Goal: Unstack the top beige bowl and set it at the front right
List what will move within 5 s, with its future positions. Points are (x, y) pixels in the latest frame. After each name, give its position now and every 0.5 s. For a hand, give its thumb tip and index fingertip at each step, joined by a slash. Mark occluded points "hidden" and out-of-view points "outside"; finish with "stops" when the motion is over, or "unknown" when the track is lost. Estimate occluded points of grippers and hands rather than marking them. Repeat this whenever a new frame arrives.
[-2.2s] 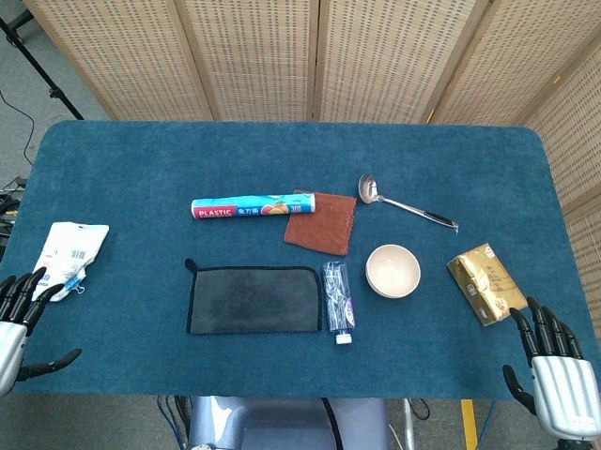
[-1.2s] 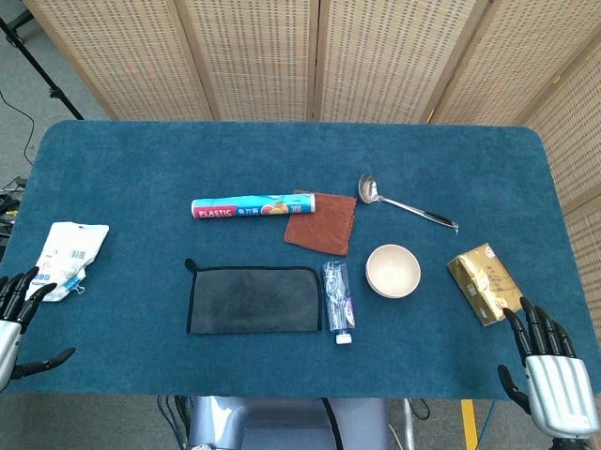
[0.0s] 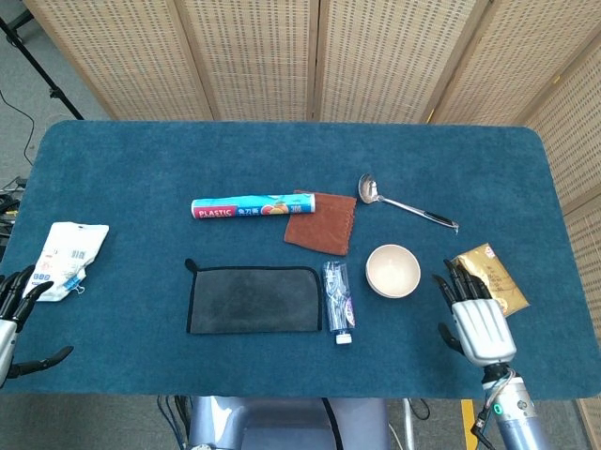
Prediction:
right robot hand: (440, 324)/(434, 276) (423, 320)/(413, 288) (413, 312)/(402, 282) (410, 307)/(400, 279) (411, 303)/(402, 278) (409, 299)/(400, 276) (408, 296)/(400, 276) (408, 293)/(402, 277) (409, 291)/(405, 280) stops

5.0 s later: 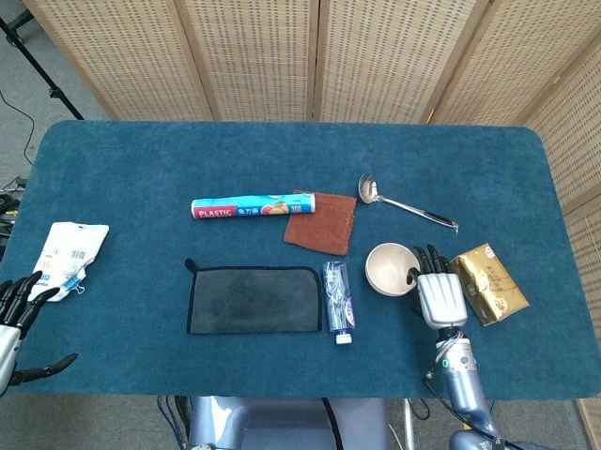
beige bowl: (393, 269) (394, 269) (402, 266) (408, 260) (411, 249) (427, 234) (467, 232) (500, 253) (506, 287) (491, 315) (479, 333)
left robot hand: (77, 354)/(59, 289) (78, 355)/(60, 290) (78, 355)/(60, 290) (78, 355)/(60, 290) (78, 355)/(60, 290) (79, 356)/(61, 291) (80, 358)/(64, 292) (84, 362)/(69, 295) stops
right robot hand: (411, 290)/(408, 283) (413, 290)/(411, 287) (417, 288)/(415, 286) (419, 283)/(416, 279) (423, 277)/(421, 272) (436, 263)/(438, 260) (473, 262)/(475, 257) (507, 286)/(508, 281) (512, 320)/(514, 316) (500, 348)/(501, 344) (488, 364)/(489, 360)

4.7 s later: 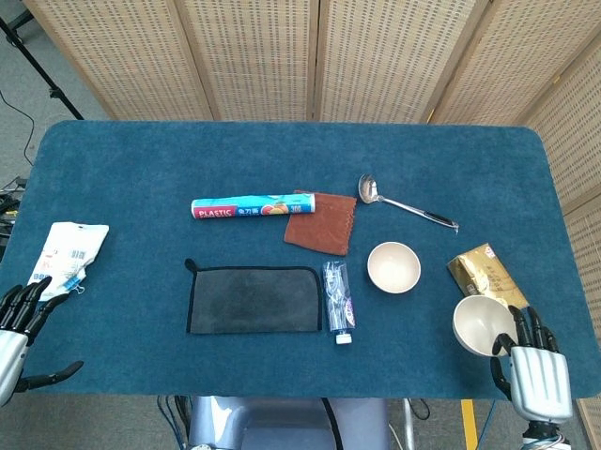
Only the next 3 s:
beige bowl: (484, 325) (476, 337) (468, 342) (466, 340) (466, 344) stops
right robot hand: (494, 357)/(495, 353) (484, 368)/(485, 365) (474, 372)/(475, 368) (472, 369)/(473, 366) (476, 374)/(476, 354) (477, 374)/(478, 344) (477, 359)/(479, 324)

